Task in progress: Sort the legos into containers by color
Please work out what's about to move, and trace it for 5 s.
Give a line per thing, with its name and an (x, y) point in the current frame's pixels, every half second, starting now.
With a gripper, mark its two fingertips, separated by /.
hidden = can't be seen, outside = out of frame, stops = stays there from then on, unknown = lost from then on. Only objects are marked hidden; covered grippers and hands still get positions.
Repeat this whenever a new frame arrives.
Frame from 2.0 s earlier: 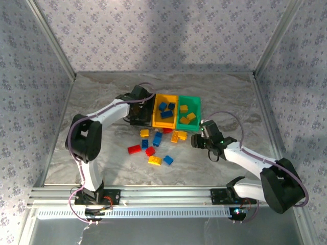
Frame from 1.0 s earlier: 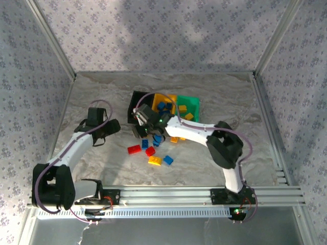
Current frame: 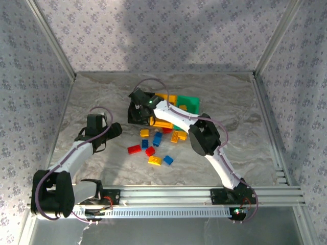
long red brick: (134, 149) (134, 149) hidden hidden hidden (136, 141) hidden hidden hidden (139, 106) hidden
robot's left gripper: (107, 133)/(118, 128) (106, 134)/(117, 129) (104, 134)/(115, 129) (102, 133)/(113, 127) (94, 136)/(105, 129) (97, 138)/(107, 131) (97, 138)/(107, 131) (101, 138)/(110, 131) (102, 137)/(111, 130) stops
robot's right gripper: (136, 117)/(140, 115) (129, 153)/(135, 144) (131, 159)/(134, 147) (130, 155)/(133, 144) (130, 147)/(134, 137) (132, 147)/(136, 137) (133, 143)/(135, 139) (132, 104)/(142, 97) (140, 134)/(149, 125) (146, 152)/(156, 145) (147, 155)/(154, 150)

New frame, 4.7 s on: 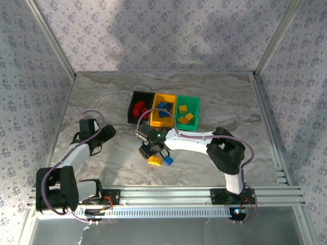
green bin: (187, 113) (187, 113) (187, 113) (187, 113) (187, 113) (187, 110) (187, 107) stops
robot's left gripper: (103, 137)/(113, 130) (104, 137)/(113, 131) (104, 138)/(114, 131) (105, 138)/(115, 131) (109, 138)/(119, 132) (118, 135)/(127, 131) (129, 123)/(138, 120) (127, 121)/(137, 119) (125, 129)/(135, 126) stops
robot's right gripper: (145, 153)/(154, 146) (148, 154)/(153, 150) (137, 115)/(143, 112) (138, 112)/(147, 108) (166, 123)/(174, 120) (185, 130)/(193, 130) (186, 122)/(194, 122) (178, 130)/(188, 128) (179, 137)/(189, 135) (182, 132)/(190, 131) (183, 98)/(193, 98)

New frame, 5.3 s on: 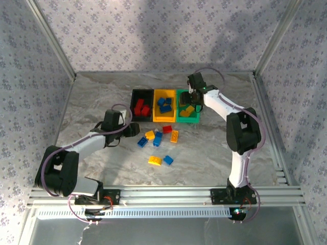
long yellow brick: (175, 136) (175, 136) hidden (175, 137) (175, 137) (175, 137) (175, 137) hidden (187, 109) hidden (183, 108)
robot's left gripper: (128, 129)/(138, 128) (153, 127)/(164, 130) (170, 134)/(180, 139) (170, 137)/(177, 141) (181, 121)/(187, 124) (171, 129)/(180, 134) (172, 137)/(177, 141) (183, 120)/(188, 122) (180, 102)/(187, 104) (176, 107)/(188, 111) (144, 127)/(157, 130)
robot's right gripper: (183, 100)/(194, 100) (192, 115)/(203, 115) (195, 127)/(206, 127) (194, 128)/(205, 128) (199, 127)/(210, 128) (202, 125)/(213, 127) (202, 126)/(213, 127) (201, 125)/(212, 127) (201, 125)/(212, 127) (198, 126)/(209, 127) (168, 137)/(179, 134)

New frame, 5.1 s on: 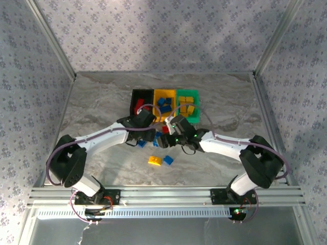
small yellow brick: hidden (150, 135) (150, 135) (150, 135) (150, 135) (150, 135) (150, 135) (150, 135) (149, 137) (149, 135) (162, 124)
curved yellow brick: (155, 161) (155, 161) (155, 161) (176, 127) (188, 106) (184, 104) stops
robot's left gripper: (138, 132)/(151, 135) (128, 138)/(141, 137) (121, 141)/(134, 139) (122, 142)/(135, 140) (124, 142)/(136, 140) (123, 144)/(135, 142) (122, 146)/(134, 144) stops
robot's right gripper: (159, 140)/(169, 136) (153, 160)/(160, 152) (154, 162)/(157, 157) (169, 131)/(174, 128) (188, 107)/(193, 107) (183, 105)/(191, 104) (156, 124)/(164, 120) (146, 133)/(154, 129) (144, 136)/(151, 132) (146, 134)/(151, 131) (167, 109)/(173, 108)

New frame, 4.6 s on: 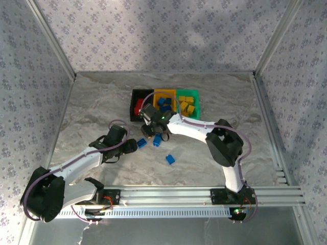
small yellow brick: (149, 134) (165, 122) (181, 111) hidden (189, 111) (189, 111) (189, 111) (189, 111) hidden hidden hidden
robot's left gripper: (122, 148)/(134, 145) (123, 149)/(134, 146) (123, 148)/(135, 145) (123, 148)/(135, 145) (126, 143)/(137, 140) (126, 144)/(138, 141) (127, 144)/(138, 141) (127, 144)/(138, 142) (127, 145)/(139, 142) (130, 145)/(141, 142) (131, 143)/(142, 141)
robot's right gripper: (146, 131)/(152, 128) (175, 106)/(181, 105) (185, 109)/(192, 109) (184, 111)/(194, 110) (173, 150)/(183, 145) (168, 162)/(178, 157) (167, 162)/(174, 158) (168, 161)/(174, 158) (172, 134)/(178, 132) (162, 107)/(170, 106) (159, 127)/(169, 123)

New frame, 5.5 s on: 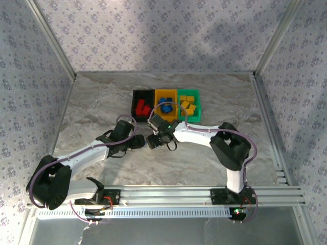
dark blue brick: (142, 143) (142, 143) (142, 143) (142, 143) (142, 143) (142, 143) (142, 143) (143, 143) hidden hidden (168, 105)
small blue brick: (157, 141) hidden hidden hidden hidden (169, 100) (169, 100) (169, 100) hidden hidden (169, 100)
robot's left gripper: (130, 144)/(142, 141) (130, 143)/(142, 141) (130, 144)/(141, 141) (129, 144)/(141, 142) (130, 146)/(141, 144) (135, 143)/(147, 141) (135, 142)/(147, 141) (139, 142)/(148, 143) (156, 112)/(165, 113) (161, 99)/(173, 101) (146, 108)/(160, 109)
robot's right gripper: (152, 143)/(162, 138) (152, 142)/(159, 138) (155, 132)/(162, 129) (166, 103)/(173, 101) (163, 98)/(173, 97) (166, 109)/(177, 106) (175, 122)/(185, 119) (178, 123)/(189, 120) (184, 126)/(195, 124) (183, 135)/(194, 132) (167, 143)/(177, 139)

